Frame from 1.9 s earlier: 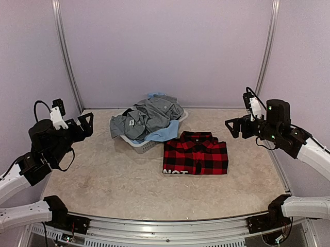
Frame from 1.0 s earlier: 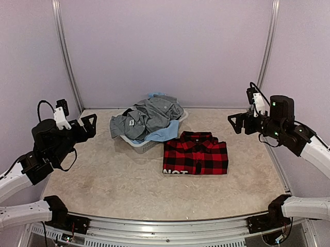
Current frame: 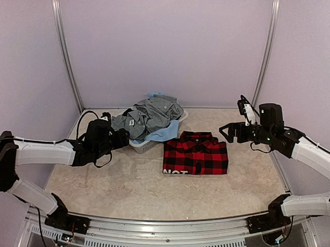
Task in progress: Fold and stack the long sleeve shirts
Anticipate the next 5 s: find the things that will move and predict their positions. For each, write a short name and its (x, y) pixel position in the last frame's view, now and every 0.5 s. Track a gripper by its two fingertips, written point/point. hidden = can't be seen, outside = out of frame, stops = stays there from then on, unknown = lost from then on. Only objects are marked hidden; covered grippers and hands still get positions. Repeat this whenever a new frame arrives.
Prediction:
white laundry basket: (148, 129) (154, 127) (175, 122) (189, 122) (202, 122) (204, 122) (206, 122) (208, 122) (223, 122) (234, 121) (235, 116)
gray button-up shirt: (147, 117) (154, 114) (175, 112) (189, 113) (201, 113) (201, 113) (202, 113) (205, 113) (221, 113) (233, 112) (232, 108)
light blue shirt: (157, 122) (162, 121) (180, 123) (190, 124) (204, 123) (206, 123) (208, 123) (211, 123) (225, 123) (237, 122) (237, 116)
robot's left gripper: (115, 137)/(129, 133) (126, 137)/(134, 134) (142, 124)/(147, 123) (153, 120)/(158, 119) (172, 123)/(180, 122) (156, 116)/(172, 114) (147, 105)/(163, 103) (148, 108)/(165, 107) (147, 113)/(164, 112) (144, 116)/(162, 116) (144, 123)/(161, 124)
robot's right gripper: (220, 129)/(236, 127) (218, 132)/(234, 130) (218, 133)/(234, 131) (219, 133)/(236, 131) (226, 130)/(245, 130) (237, 121)/(252, 123) (233, 120)/(244, 121) (237, 123)/(244, 123) (249, 125)/(252, 126) (264, 128)/(267, 129) (262, 120)/(267, 122)

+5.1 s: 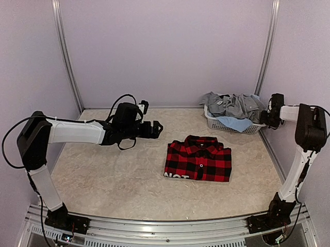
red and black plaid shirt: (199, 160) (199, 160) (199, 160) (199, 160) (199, 160) (202, 160) (220, 162) (224, 162) (224, 162) (230, 166) (240, 172)
robot's left gripper: (144, 127)/(162, 128) (146, 137)/(163, 140) (153, 141)/(170, 145) (151, 142)/(169, 145) (156, 153)/(173, 154) (181, 164)/(196, 165) (192, 168)/(207, 170) (171, 156)/(190, 159) (164, 160)/(183, 164) (161, 159)/(180, 163) (159, 158)/(179, 163)
robot's right gripper: (262, 120)/(271, 122) (258, 111)/(273, 115) (227, 134)/(243, 135) (215, 158)/(230, 159) (220, 153)/(236, 154) (223, 150)/(240, 151) (222, 149)/(238, 148) (207, 143)/(223, 139) (196, 139)/(210, 133) (200, 146)/(213, 140) (215, 154)/(229, 148)

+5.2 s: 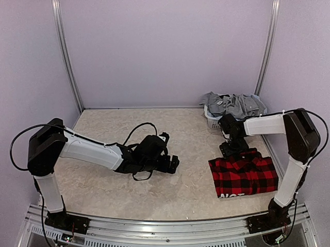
red and black plaid shirt: (244, 174) (245, 174) (245, 174) (249, 174) (254, 174) stops
gray button-up shirt: (232, 107) (232, 107) (232, 107) (232, 107) (232, 107) (232, 107) (232, 107) (232, 107) (200, 104) (132, 152) (127, 173)
robot's left gripper: (159, 158)/(179, 163) (156, 157)/(176, 161) (150, 153)/(170, 157) (149, 153)/(170, 157) (149, 153)/(170, 157) (146, 150)/(167, 153) (145, 143)/(166, 147) (143, 142)/(164, 145) (126, 132)/(148, 132) (98, 134)/(118, 129) (103, 134)/(123, 132)
robot's right gripper: (225, 155)/(240, 149) (213, 149)/(229, 143) (208, 169)/(223, 161) (221, 172)/(237, 165) (224, 170)/(241, 163) (221, 126)/(239, 123) (231, 105)/(246, 104) (232, 103)/(233, 103) (171, 51)/(171, 51) (166, 114)/(168, 113) (180, 151)/(189, 147)

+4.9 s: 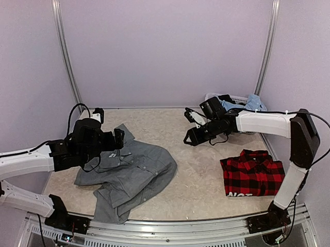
gray button-up shirt: (127, 173) (127, 173) (130, 172) (159, 164) (188, 160) (190, 160) (190, 161) (190, 161) (187, 160) (181, 157) (175, 154)
robot's left gripper: (102, 134)/(123, 133) (105, 144)/(123, 142) (108, 156)/(126, 155) (107, 143)/(124, 142) (129, 152)/(146, 160) (154, 156)/(167, 166) (163, 161)/(168, 166) (166, 162)/(166, 162) (158, 150)/(158, 150) (145, 132)/(145, 132) (132, 119)/(132, 119)
robot's right gripper: (184, 142)/(191, 140) (166, 166)/(178, 160) (172, 167)/(172, 167) (190, 125)/(190, 125) (200, 113)/(200, 113) (208, 116)/(209, 116) (212, 118)/(213, 118) (212, 119)/(213, 119) (203, 122)/(214, 117) (204, 124)/(220, 118) (194, 156)/(209, 147)

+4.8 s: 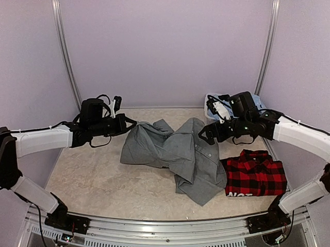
gray button-up shirt: (178, 155) (168, 153) (162, 151) (162, 151) (162, 152) (165, 154) (168, 154) (170, 154) (173, 153) stops
robot's left gripper: (136, 123)/(136, 123) (123, 114)/(123, 114) (114, 113)/(114, 113) (114, 113)/(114, 113) (114, 116)/(114, 116) (125, 130)/(125, 130) (128, 139)/(131, 138) (119, 146)/(129, 145) (117, 145)/(127, 146) (119, 151)/(128, 151) (119, 154)/(128, 155)
robot's right gripper: (199, 135)/(215, 128) (188, 183)/(201, 172) (189, 201)/(199, 191) (199, 205)/(206, 198) (204, 200)/(204, 200) (221, 176)/(221, 176) (226, 160)/(226, 160) (223, 152)/(224, 152) (227, 148)/(227, 148) (230, 143)/(230, 143) (228, 142)/(229, 142)

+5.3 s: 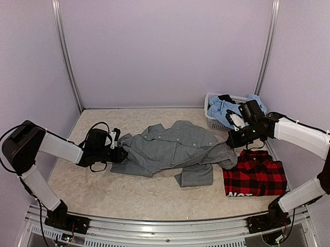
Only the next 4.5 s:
gray button-up shirt: (175, 152) (167, 142) (157, 128) (151, 118) (143, 127) (153, 140) (157, 144) (158, 145) (157, 143) (153, 141)
robot's left gripper: (123, 153)/(127, 154) (126, 131)/(126, 131) (103, 82)/(103, 82) (88, 62)/(88, 62) (53, 65)/(53, 65) (70, 72)/(70, 72) (110, 106)/(110, 106) (118, 129)/(118, 129) (114, 117)/(114, 117) (111, 103)/(113, 102)
robot's right gripper: (228, 143)/(228, 143) (229, 129)/(229, 129) (241, 88)/(241, 88) (245, 77)/(245, 77) (261, 83)/(261, 83) (255, 90)/(255, 90) (219, 98)/(219, 98) (207, 106)/(207, 106) (205, 100)/(205, 100) (199, 99)/(204, 98)

